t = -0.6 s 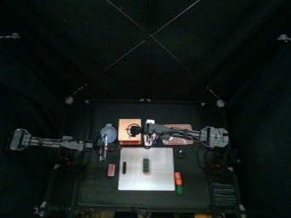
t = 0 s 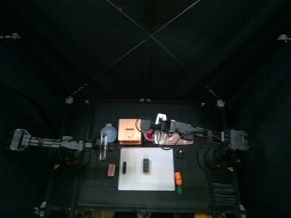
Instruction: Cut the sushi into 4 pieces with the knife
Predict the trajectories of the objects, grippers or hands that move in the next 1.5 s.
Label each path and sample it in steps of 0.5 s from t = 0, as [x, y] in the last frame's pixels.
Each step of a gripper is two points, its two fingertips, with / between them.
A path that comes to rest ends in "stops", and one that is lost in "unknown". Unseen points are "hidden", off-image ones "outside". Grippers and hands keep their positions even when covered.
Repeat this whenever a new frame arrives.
red knife: [151, 135] [148, 140] [149, 148] [150, 148]
left gripper: [122, 147]/[122, 146] [121, 147]/[121, 145] [122, 147]/[122, 145] [128, 152]/[127, 143]
right gripper: [151, 129]/[151, 131] [155, 139]/[154, 141] [155, 146]/[155, 149] [155, 146]/[155, 149]

